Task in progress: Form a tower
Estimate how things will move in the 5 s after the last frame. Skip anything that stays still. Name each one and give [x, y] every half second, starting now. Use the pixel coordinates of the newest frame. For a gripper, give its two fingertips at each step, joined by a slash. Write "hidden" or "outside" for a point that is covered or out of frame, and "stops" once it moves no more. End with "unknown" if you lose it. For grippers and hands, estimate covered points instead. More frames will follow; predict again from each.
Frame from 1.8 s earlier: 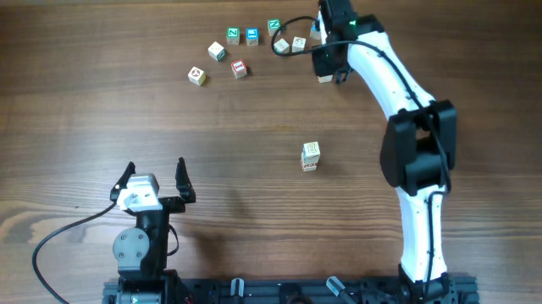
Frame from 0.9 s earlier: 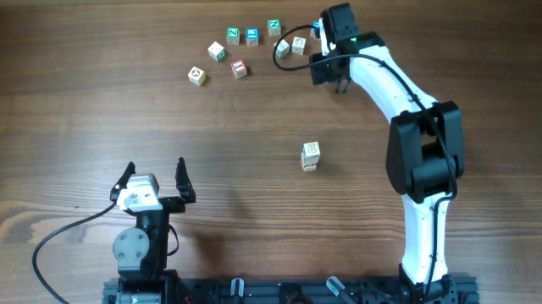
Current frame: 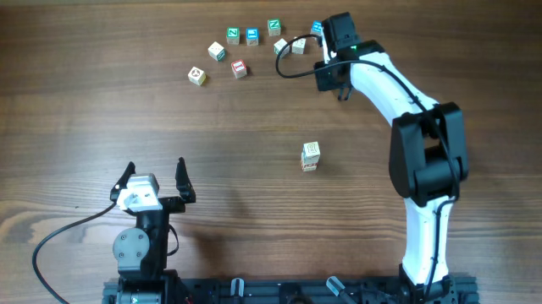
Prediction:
robot's right gripper: [327, 78]/[337, 76] [340, 107]/[350, 104] [340, 130]/[351, 128] [338, 125]/[354, 122] [341, 131]/[355, 128] [339, 132]/[357, 130] [329, 132]/[366, 127] [334, 131]/[361, 128] [334, 131]/[361, 127] [338, 129]/[356, 127] [339, 128]/[354, 126]

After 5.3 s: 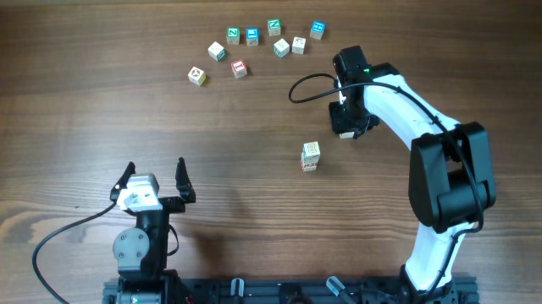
robot's right gripper: [340, 128]/[353, 126] [342, 128]/[353, 127] [335, 125]/[359, 122] [336, 124]/[357, 122] [334, 123]/[358, 120] [334, 123]/[358, 119] [333, 122]/[358, 119] [339, 125]/[355, 123] [338, 127]/[354, 125] [341, 126]/[352, 125] [347, 98]/[359, 97]

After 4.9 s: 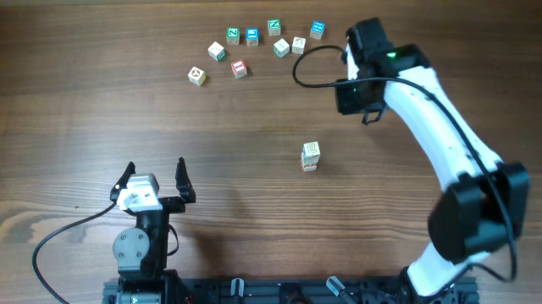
robot's right gripper: [344, 104]/[356, 103] [349, 110]/[361, 109] [344, 114]/[356, 113] [308, 127]/[320, 125] [287, 147]/[299, 143] [303, 146]/[315, 143] [306, 145]/[318, 142] stops

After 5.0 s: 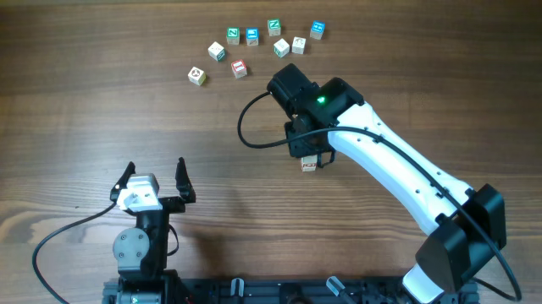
robot's right gripper: [303, 145]/[319, 142] [295, 137]/[333, 131] [370, 89]/[410, 101] [358, 148]/[358, 148] [333, 165]/[333, 165] [322, 165]/[322, 165] [318, 166]/[318, 166] [318, 164]/[318, 164] [350, 140]/[350, 140] [365, 91]/[388, 103] [370, 87]/[404, 102]

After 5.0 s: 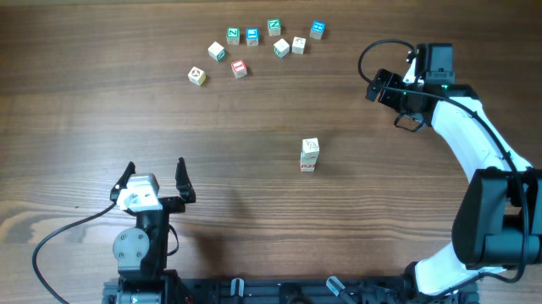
robot's right gripper: [370, 87]/[404, 102] [370, 87]/[404, 102] [370, 87]/[404, 102] [370, 87]/[404, 102] [370, 87]/[404, 102] [371, 86]/[405, 102] [400, 74]/[442, 90] [387, 89]/[428, 99] [362, 140]/[400, 127] [358, 167]/[395, 151] [368, 156]/[411, 143]

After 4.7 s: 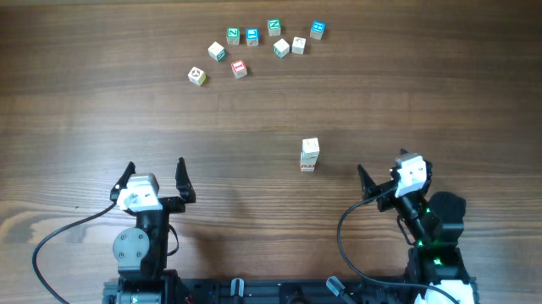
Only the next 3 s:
robot's right gripper: [361, 166]/[401, 150] [370, 160]/[415, 148] [385, 158]/[432, 150] stops

